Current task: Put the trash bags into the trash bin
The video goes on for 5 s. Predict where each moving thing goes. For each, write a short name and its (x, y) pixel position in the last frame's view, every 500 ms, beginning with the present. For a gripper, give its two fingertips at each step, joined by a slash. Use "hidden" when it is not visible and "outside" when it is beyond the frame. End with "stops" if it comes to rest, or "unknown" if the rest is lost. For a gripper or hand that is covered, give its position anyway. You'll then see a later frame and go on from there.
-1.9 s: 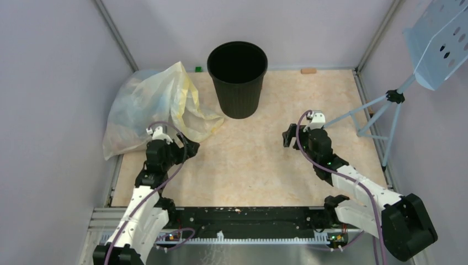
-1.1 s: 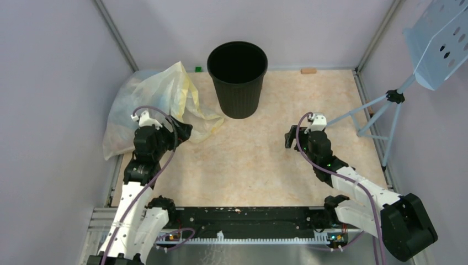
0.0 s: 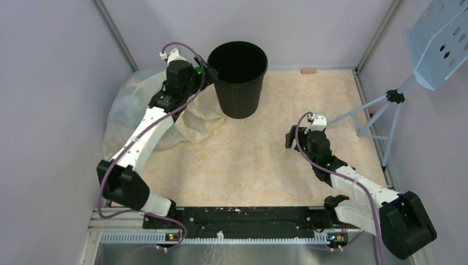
black trash bin: (237, 78) (244, 78) (250, 91) (260, 111) (276, 111) (277, 111) (276, 111) (276, 111) (267, 96) (263, 86) (263, 85)
robot's left gripper: (198, 83)/(215, 72) (211, 74)/(223, 68) (222, 78)/(222, 78) (232, 95)/(232, 95) (246, 92)/(255, 89) (207, 90)/(229, 87) (177, 116)/(200, 113) (169, 119)/(190, 114) (173, 118)/(189, 113) (186, 121)/(186, 121) (195, 152)/(195, 152)
robot's right gripper: (287, 134)/(304, 135) (287, 136)/(304, 136) (289, 136)/(306, 137) (296, 131)/(314, 134) (301, 133)/(319, 138) (298, 135)/(316, 138) (293, 142)/(309, 145) (280, 154)/(296, 152) (265, 128)/(281, 130) (253, 130)/(268, 129) (225, 132)/(237, 126)

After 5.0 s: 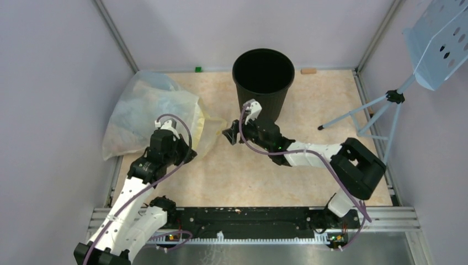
large translucent bag with yellow rim: (156, 119) (155, 122) (156, 122) (176, 131) (207, 126) (217, 114) (217, 119) (217, 115) (217, 117) stops
robot's left gripper: (196, 153)/(196, 153) (194, 161)/(194, 161) (194, 162)/(194, 162) (201, 167)/(201, 167) (208, 155)/(208, 155) (210, 133)/(210, 133) (204, 150)/(204, 150) (210, 129)/(210, 129) (210, 147)/(210, 147) (186, 143)/(186, 143) (199, 144)/(199, 144)
robot's right gripper: (223, 131)/(234, 125) (206, 131)/(216, 123) (205, 126)/(205, 125) (244, 122)/(244, 122) (283, 136)/(283, 136) (281, 143)/(282, 143) (277, 140)/(278, 140) (281, 136)/(281, 136) (284, 135)/(284, 135) (275, 127)/(279, 127) (250, 137)/(261, 134)

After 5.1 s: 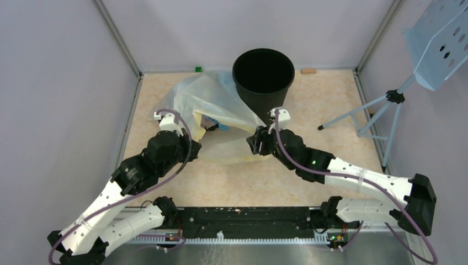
large translucent bag with yellow rim: (214, 119) (214, 119) (211, 119) (209, 119) (209, 120) (208, 117) (201, 107) (197, 105) (201, 111) (200, 111) (193, 112)
blue trash bag: (216, 121) (216, 120) (218, 120) (223, 120) (254, 129) (291, 141) (298, 145) (265, 154) (249, 169) (245, 176) (245, 176)
robot's left gripper: (200, 145)/(200, 145) (202, 143)/(202, 143) (202, 142)/(202, 142) (203, 143)/(203, 143) (204, 135)/(204, 135) (209, 131)/(209, 131) (187, 114)/(187, 114) (169, 104)/(170, 104) (168, 105)/(182, 99) (233, 108)/(235, 108) (198, 126)/(198, 126)
robot's right gripper: (248, 138)/(258, 135) (229, 140)/(239, 139) (217, 121)/(230, 121) (222, 122)/(222, 122) (265, 124)/(266, 123) (315, 133)/(315, 133) (310, 147)/(310, 147) (269, 153)/(269, 153) (267, 163)/(282, 158) (262, 169)/(277, 164) (254, 168)/(271, 164)

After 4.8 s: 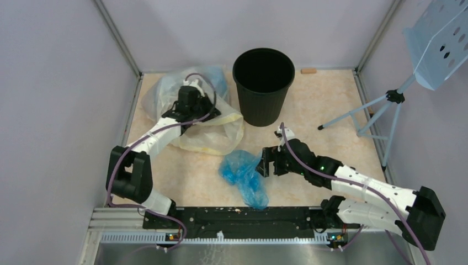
large translucent bag with yellow rim: (195, 110) (189, 117) (188, 117) (186, 115) (186, 113) (186, 113) (187, 114) stops
blue trash bag: (245, 176) (245, 176) (245, 175) (245, 174) (245, 174) (244, 170) (244, 167) (245, 153) (259, 151) (251, 153) (248, 152)
robot's left gripper: (219, 113)/(220, 113) (193, 130)/(197, 128) (216, 131)/(225, 133) (233, 152)/(238, 158) (238, 169)/(241, 171) (234, 156)/(234, 156) (232, 160)/(232, 160) (223, 126)/(223, 126) (232, 126)/(232, 126) (228, 129)/(228, 129) (226, 129)/(226, 129)
robot's right gripper: (256, 168)/(273, 163) (253, 166)/(260, 165) (247, 162)/(247, 162) (244, 165)/(245, 164) (244, 165)/(244, 165) (248, 166)/(259, 159) (252, 174)/(263, 171) (277, 155)/(284, 156) (295, 128)/(301, 129) (278, 164)/(291, 159) (265, 166)/(277, 161)

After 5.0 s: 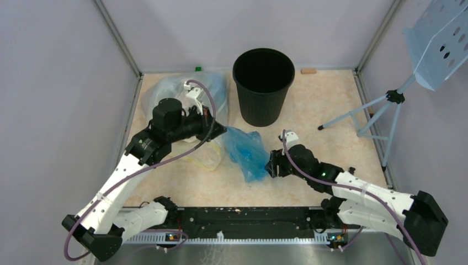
blue trash bag: (248, 152) (248, 146) (258, 130) (257, 137) (256, 147) (257, 147) (257, 147) (262, 143) (266, 129) (267, 103) (268, 66)
robot's left gripper: (226, 128)/(226, 128) (219, 119)/(219, 119) (209, 100)/(221, 99) (207, 149)/(217, 142) (217, 152)/(224, 142) (239, 165)/(245, 161) (241, 161)/(248, 155) (241, 158)/(241, 158) (225, 145)/(225, 145) (228, 83)/(228, 83) (237, 27)/(237, 27)
robot's right gripper: (266, 166)/(276, 162) (275, 147)/(275, 147) (283, 133)/(284, 132) (271, 140)/(271, 140) (268, 144)/(268, 143) (268, 146)/(268, 145) (268, 146)/(269, 146) (291, 144)/(292, 144) (317, 133)/(317, 133) (309, 78)/(309, 78) (311, 17)/(311, 17)

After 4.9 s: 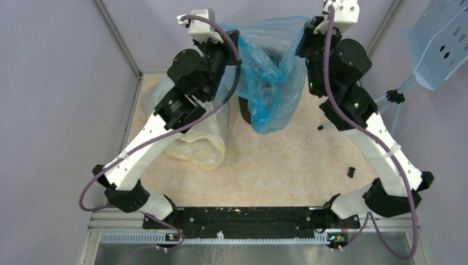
blue trash bag: (268, 70) (268, 31) (258, 40) (258, 45) (258, 57) (265, 62) (265, 71) (264, 71) (262, 71) (267, 70) (270, 70)
robot's left gripper: (236, 31)/(236, 31) outside (231, 44)/(231, 44) (226, 44)/(226, 44) (236, 50)/(236, 50) (237, 67)/(237, 67) (226, 92)/(226, 92) (222, 95)/(222, 95) (224, 83)/(225, 83) (230, 80)/(238, 78) (240, 77)/(243, 76)
robot's right gripper: (308, 22)/(309, 22) outside (303, 32)/(304, 32) (315, 38)/(315, 38) (300, 54)/(300, 54) (316, 63)/(317, 63) (312, 85)/(313, 85) (307, 81)/(308, 81) (299, 74)/(299, 74) (296, 80)/(298, 81) (294, 78)/(297, 79)

